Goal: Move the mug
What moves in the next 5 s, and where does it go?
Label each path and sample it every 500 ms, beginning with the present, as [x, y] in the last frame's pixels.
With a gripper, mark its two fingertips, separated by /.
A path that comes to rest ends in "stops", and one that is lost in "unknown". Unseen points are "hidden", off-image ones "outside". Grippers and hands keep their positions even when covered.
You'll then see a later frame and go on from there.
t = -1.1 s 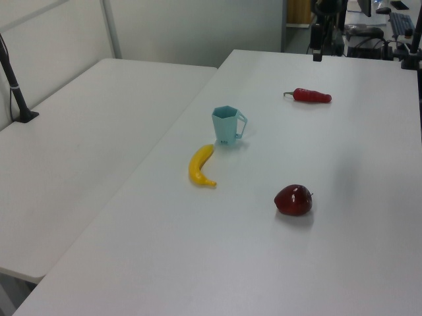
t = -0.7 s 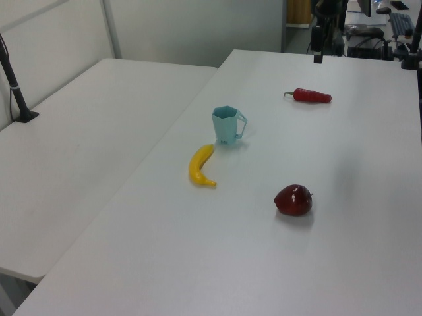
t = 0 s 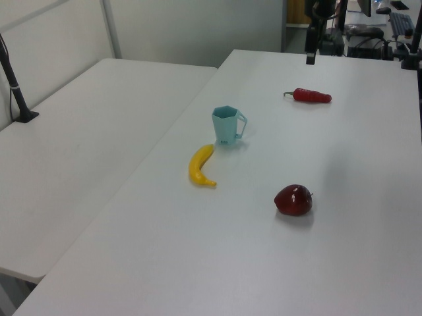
light blue hexagonal mug: [228, 125] [228, 125] [228, 125] [228, 125] [227, 125] [224, 122] [223, 109] [255, 98] [281, 108] [293, 125] [294, 132]
gripper: [317, 48]/[310, 63] [293, 62]/[285, 73] [269, 86]/[260, 99] [256, 112]/[250, 127] [246, 123]/[239, 136] [240, 125]/[238, 128] [240, 113]/[237, 116] [270, 94]/[268, 97] [312, 113]/[310, 117] [312, 128]/[310, 131] [312, 132]/[310, 137]

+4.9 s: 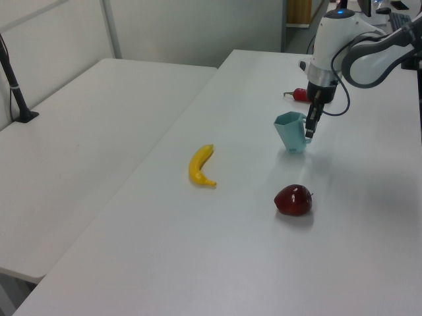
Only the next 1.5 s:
light blue hexagonal mug: [292, 132] [301, 134] stops
gripper: [311, 132]/[309, 136] [326, 128]/[321, 141] [321, 85]/[314, 100] [320, 38]/[311, 51]

